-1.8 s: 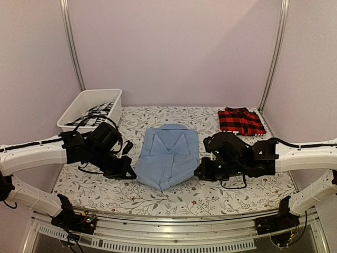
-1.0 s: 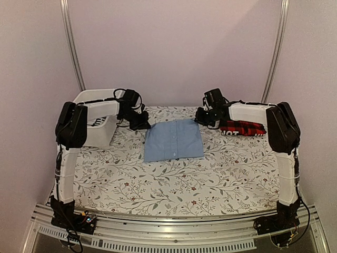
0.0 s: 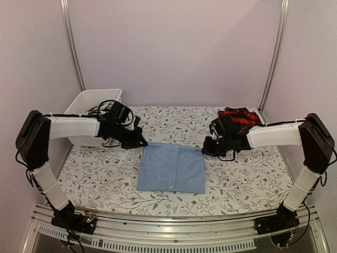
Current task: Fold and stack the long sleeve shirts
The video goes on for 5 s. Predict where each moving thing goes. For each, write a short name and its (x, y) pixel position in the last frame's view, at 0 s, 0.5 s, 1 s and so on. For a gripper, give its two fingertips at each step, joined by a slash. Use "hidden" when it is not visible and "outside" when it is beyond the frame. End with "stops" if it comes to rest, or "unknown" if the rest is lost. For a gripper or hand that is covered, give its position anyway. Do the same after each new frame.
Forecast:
robot's left gripper: (146, 144)/(146, 144) (142, 145)/(142, 145) (131, 136)/(139, 134) (151, 148)/(152, 147) (148, 146)/(148, 146) (140, 144)/(141, 144) (133, 143)/(136, 142) (137, 157)/(140, 156) (136, 161)/(139, 160) (135, 162)/(138, 160) (133, 162)/(137, 160)
robot's right gripper: (203, 151)/(203, 151) (198, 142)/(199, 142) (195, 135)/(202, 136) (180, 145)/(183, 145) (187, 144)/(190, 145) (190, 142)/(194, 143) (179, 139)/(186, 141) (188, 164)/(194, 166) (187, 166)/(193, 168) (192, 184)/(198, 185) (186, 173)/(192, 175)

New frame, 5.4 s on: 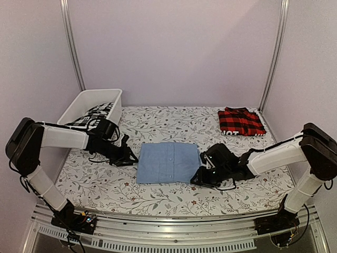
light blue button-up shirt: (170, 162) (170, 162) (170, 162) (170, 162) (167, 161) (163, 159) (149, 146) (137, 137) (133, 135) (133, 135) (151, 142)
robot's left gripper: (133, 163)/(138, 161) (133, 167)/(139, 164) (138, 166)/(142, 164) (143, 165)/(143, 165) (140, 158)/(140, 158) (137, 151)/(137, 151) (131, 134)/(131, 134) (131, 115)/(131, 115) (132, 111)/(132, 111) (135, 112)/(135, 112) (167, 123)/(167, 123)
robot's right gripper: (191, 181)/(196, 182) (192, 179)/(197, 180) (192, 166)/(198, 167) (195, 165)/(201, 166) (192, 159)/(198, 160) (191, 161)/(194, 161) (177, 160)/(179, 161) (147, 153)/(150, 154) (138, 155)/(141, 157) (145, 156)/(150, 158) (183, 130)/(191, 133)

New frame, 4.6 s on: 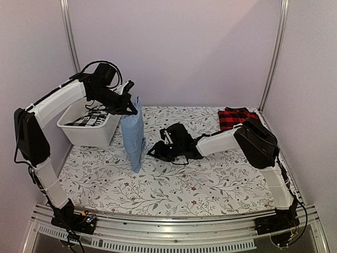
light blue button-up shirt: (134, 135) (157, 144) (162, 153) (163, 154) (163, 154) (161, 158) (157, 166) (154, 173) stops
robot's left gripper: (137, 113)/(137, 113) (177, 130)/(182, 129) (168, 130)/(181, 127) (130, 144)/(141, 141) (131, 149)/(141, 147) (141, 153)/(142, 153) (134, 153)/(135, 153) (121, 160)/(129, 159) (147, 164)/(151, 164) (149, 168)/(155, 167) (147, 150)/(155, 150)
robot's right gripper: (149, 153)/(154, 155) (194, 125)/(202, 128) (200, 143)/(210, 146) (188, 148)/(198, 150) (186, 149)/(195, 150) (183, 150)/(188, 150) (180, 158)/(180, 158) (182, 167)/(190, 166) (200, 144)/(209, 145) (216, 133)/(225, 134) (221, 129)/(228, 129)

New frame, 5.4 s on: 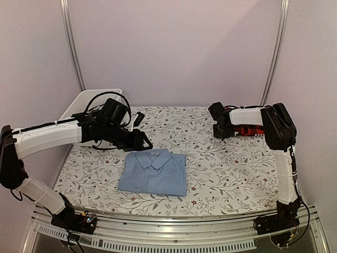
light blue button-up shirt: (154, 173) (154, 173) (154, 173) (154, 173) (154, 173) (154, 173) (154, 173) (153, 173) (152, 172) (156, 162) (159, 152)
red and black plaid shirt: (241, 122) (237, 132) (223, 147) (217, 154) stops
robot's left gripper: (144, 148)/(152, 147) (141, 148)/(148, 148) (137, 152)/(145, 151) (131, 154)/(139, 152) (130, 154)/(137, 153) (118, 160)/(127, 158) (117, 173)/(125, 170) (121, 176)/(128, 173) (126, 175)/(127, 174) (125, 164)/(125, 164) (131, 148)/(131, 148)
robot's right gripper: (224, 134)/(226, 134) (229, 146)/(229, 146) (198, 167)/(198, 167) (192, 169)/(192, 169) (189, 172)/(196, 172) (177, 169)/(187, 171) (177, 176)/(187, 177) (175, 173)/(183, 175) (179, 173)/(179, 173) (174, 162)/(174, 162) (179, 151)/(179, 151)

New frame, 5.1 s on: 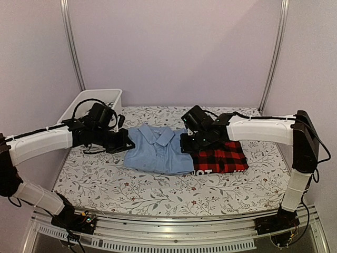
light blue button-up shirt: (160, 150) (203, 141) (222, 145) (223, 148) stops
robot's left gripper: (134, 146)/(134, 146) (180, 137)/(180, 137) (199, 143)/(199, 143) (200, 147)/(200, 147) (198, 149)/(199, 149) (185, 151)/(191, 149) (174, 147)/(180, 145) (169, 145)/(175, 144) (155, 141)/(164, 138) (140, 138)/(156, 134) (136, 138)/(154, 133)
robot's right gripper: (184, 148)/(184, 148) (227, 138)/(227, 138) (245, 140)/(245, 140) (245, 144)/(245, 144) (243, 144)/(248, 145) (235, 129)/(249, 131) (210, 148)/(229, 148) (204, 158)/(224, 156) (184, 150)/(205, 150) (160, 148)/(179, 149) (171, 144)/(188, 147)

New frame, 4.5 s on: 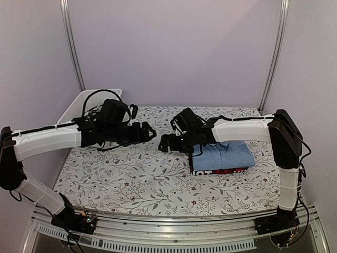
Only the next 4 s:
light blue button-up shirt: (222, 151) (222, 150) (232, 153) (250, 160) (258, 163) stops
red and black plaid shirt: (218, 154) (218, 153) (229, 156) (246, 163) (254, 167) (257, 167) stops
robot's left gripper: (140, 138)/(155, 134) (136, 138)/(154, 133) (136, 139)/(154, 134) (136, 140)/(154, 135) (138, 141)/(156, 136) (139, 142)/(157, 137) (138, 142)/(156, 137) (131, 131)/(149, 128) (121, 118)/(140, 116)
robot's right gripper: (160, 148)/(179, 149) (171, 144)/(188, 147) (183, 144)/(200, 148) (204, 149)/(221, 155) (213, 152)/(229, 160) (217, 150)/(232, 159) (207, 146)/(225, 153) (193, 129)/(213, 131) (215, 106)/(234, 109)

